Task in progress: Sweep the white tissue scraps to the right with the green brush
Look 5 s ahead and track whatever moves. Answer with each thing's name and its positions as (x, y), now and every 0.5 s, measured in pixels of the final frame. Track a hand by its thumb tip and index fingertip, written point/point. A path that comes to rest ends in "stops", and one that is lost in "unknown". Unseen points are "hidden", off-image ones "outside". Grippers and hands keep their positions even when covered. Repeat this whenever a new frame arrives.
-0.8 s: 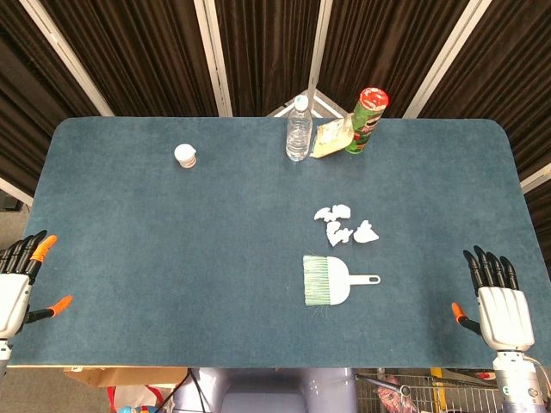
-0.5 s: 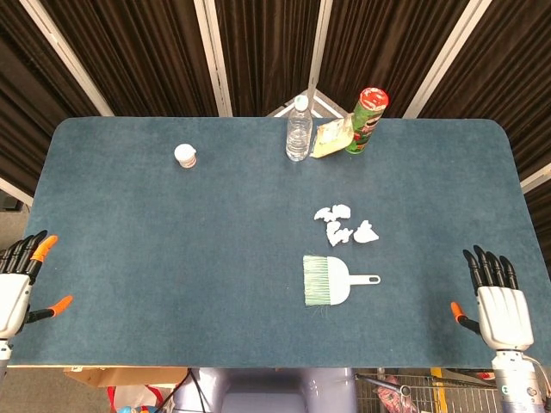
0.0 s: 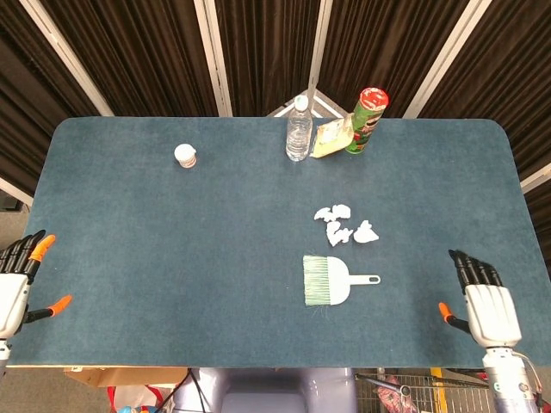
green hand brush: (338, 281) (338, 281) (338, 281) (338, 281) (338, 281) (338, 280) (334, 274) (330, 255) (333, 236) (365, 222) (390, 206)
small white tissue scrap: (325, 214) (325, 214) (325, 214) (325, 214) (325, 214) (325, 214) (325, 214) (325, 214) (325, 214) hidden (362, 201)
small white tissue scrap: (341, 211) (341, 211) (341, 211) (341, 211) (341, 211) (341, 211) (341, 211) (341, 211) (341, 211) (352, 204) (368, 194)
twisted white tissue scrap: (338, 234) (338, 234) (338, 234) (338, 234) (338, 234) (338, 234) (338, 234) (338, 234) (338, 234) hidden (373, 240)
right robot hand: (441, 303)/(449, 250) (404, 287)/(401, 257) (380, 289)/(377, 264) (366, 290)/(363, 269) (366, 289)/(365, 272) (365, 287)/(366, 274) (363, 282)/(364, 269) (360, 261)/(361, 248) (359, 240)/(360, 228) (388, 225)/(388, 214) (415, 211)/(415, 198)

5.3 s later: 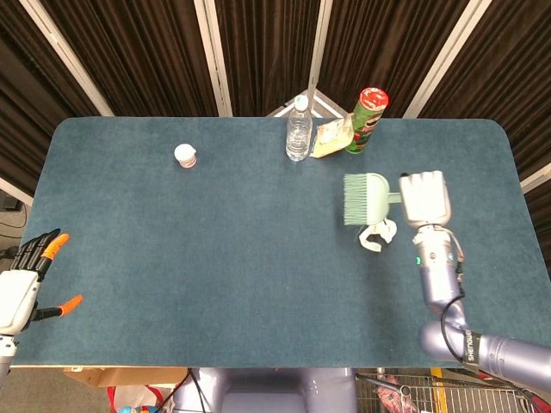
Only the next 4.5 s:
green hand brush: (378, 199) (343, 220) (387, 227) (431, 213) (390, 198) (368, 195) (384, 197) (426, 197) (417, 200) (352, 259)
small white tissue scrap: hidden (362, 201) (362, 201) (362, 201) (362, 201) hidden hidden (395, 205) hidden (395, 205)
small white tissue scrap: hidden (367, 192) (367, 192) (367, 192) (367, 192) hidden hidden (394, 184) (402, 179) (402, 179)
twisted white tissue scrap: (371, 238) (371, 238) (379, 242) (409, 236) (398, 233) (398, 233) hidden (398, 233) stops
crumpled white tissue wad: (387, 230) hidden hidden (414, 225) (415, 226) hidden hidden (415, 226) stops
right robot hand: (405, 204)/(404, 189) (361, 221)/(361, 210) (409, 229)/(407, 217) (453, 218)/(451, 206) (415, 202)/(414, 191) (392, 198)/(392, 187) (407, 200)/(407, 189) (450, 200)/(451, 188) (449, 206)/(449, 194) (386, 262)/(385, 249)

